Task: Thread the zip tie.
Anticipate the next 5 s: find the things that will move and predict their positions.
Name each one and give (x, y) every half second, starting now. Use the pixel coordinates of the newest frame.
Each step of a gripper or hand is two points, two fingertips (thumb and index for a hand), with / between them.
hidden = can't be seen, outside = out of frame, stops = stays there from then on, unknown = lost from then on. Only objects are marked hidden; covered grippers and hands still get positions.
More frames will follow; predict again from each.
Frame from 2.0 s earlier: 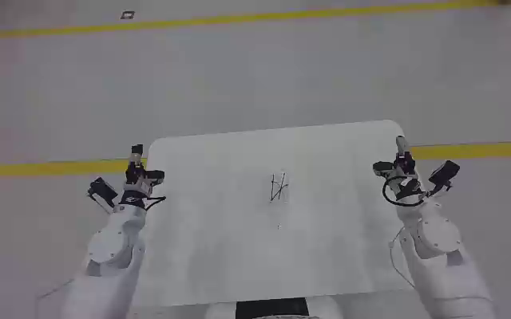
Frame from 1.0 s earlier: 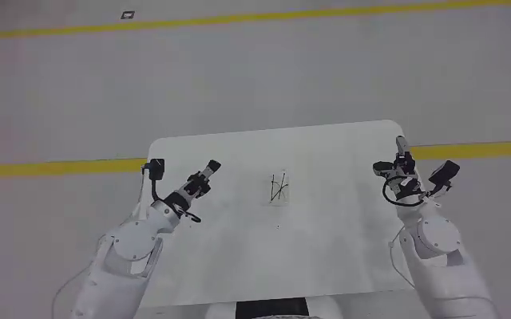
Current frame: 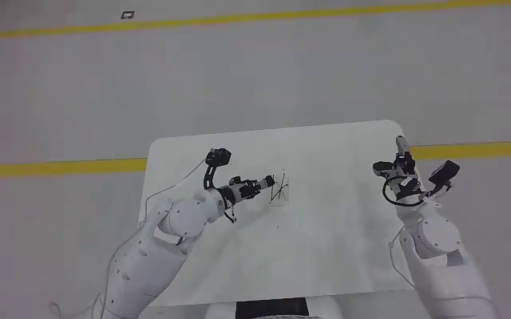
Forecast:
robot's left gripper: (239, 185)/(273, 180) (239, 186)/(273, 181) (251, 178)/(290, 182) (253, 179)/(291, 183) (253, 172)/(291, 176) (256, 174)/(294, 179) (264, 177)/(301, 185) (261, 178)/(299, 185) (259, 178)/(297, 186) (257, 182)/(296, 192) (250, 183)/(291, 193)

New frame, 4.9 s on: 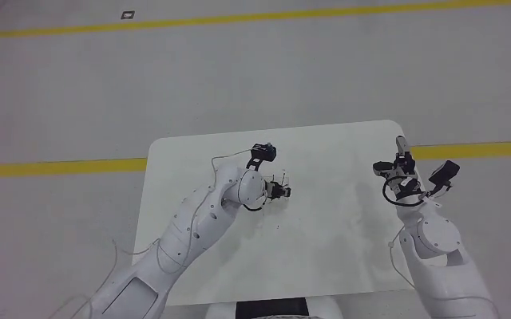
robot's left gripper: (250, 183)/(291, 193) (255, 183)/(293, 195) (253, 180)/(293, 192) (261, 182)/(281, 188) (267, 183)/(273, 184) (269, 184)/(273, 184) (267, 184)/(277, 186) (267, 185)/(276, 187) stops

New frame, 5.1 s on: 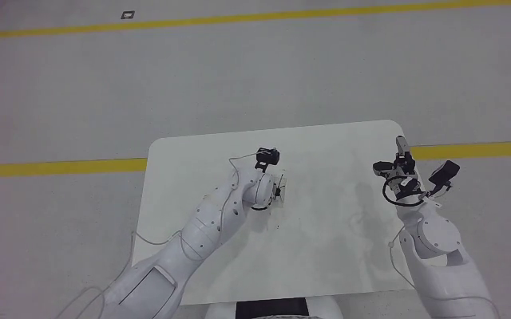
robot's left gripper: (266, 187)/(274, 190) (267, 187)/(271, 188) (265, 188)/(272, 190) (270, 187)/(270, 187) (264, 189)/(264, 189) (263, 189)/(264, 189) (263, 189)/(264, 189) (263, 189)/(264, 189) (256, 182)/(256, 182) (263, 182)/(263, 182) (264, 182)/(264, 182)

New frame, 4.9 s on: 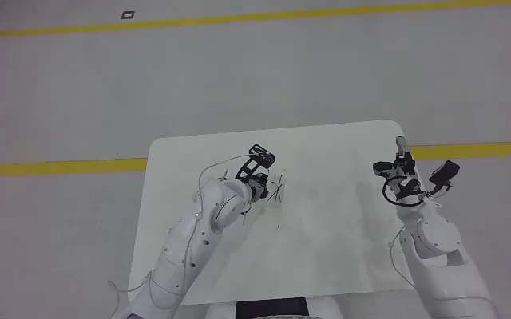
black zip tie: hidden hidden hidden hidden hidden hidden hidden hidden (267, 183) (263, 185) (257, 187)

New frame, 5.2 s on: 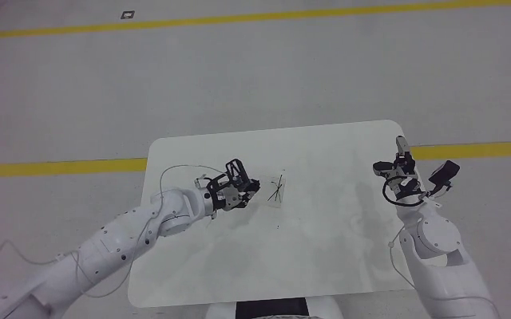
black zip tie: (255, 188) (265, 198) (261, 194) (257, 191) (252, 189) (252, 191) (253, 196) (254, 202) (252, 209) (250, 213) (249, 212)
gloved human hand: outside outside outside outside outside outside outside (336, 10)/(337, 16) (234, 10)/(235, 16) (143, 19)/(142, 27) (56, 32)/(57, 42)
robot's left gripper: (259, 187)/(259, 187) (269, 200)/(269, 200) (265, 195)/(265, 195) (261, 195)/(261, 195) (255, 188)/(255, 188) (261, 190)/(261, 190) (262, 198)/(262, 198) (257, 204)/(257, 204) (254, 209)/(254, 210) (254, 215)/(254, 215) (253, 215)/(253, 215)
robot's right gripper: (401, 135)/(379, 164) (401, 135)/(379, 164) (401, 135)/(379, 164) (401, 135)/(379, 164) (401, 135)/(379, 164) (401, 135)/(379, 164) (401, 135)/(379, 164) (401, 135)/(379, 164) (401, 135)/(379, 164) (401, 135)/(379, 164) (392, 130)/(374, 157)

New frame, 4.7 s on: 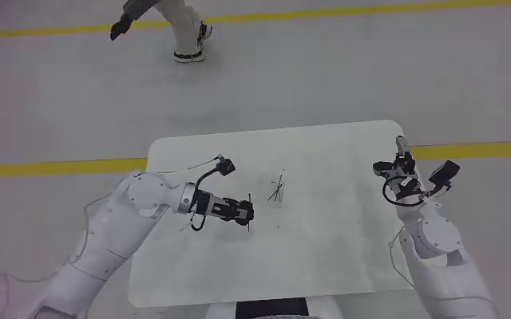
gloved human hand: (113, 27)/(111, 37) (18, 36)/(21, 45) outside outside outside outside outside outside outside outside outside
robot's right gripper: (401, 135)/(379, 164) (363, 128)/(356, 152) (324, 131)/(329, 150) (324, 131)/(329, 150) (309, 136)/(317, 152) (276, 157)/(288, 165) (273, 169)/(274, 179) (263, 177)/(264, 184) (258, 183)/(258, 187) (249, 188)/(255, 188) (247, 191)/(250, 191)

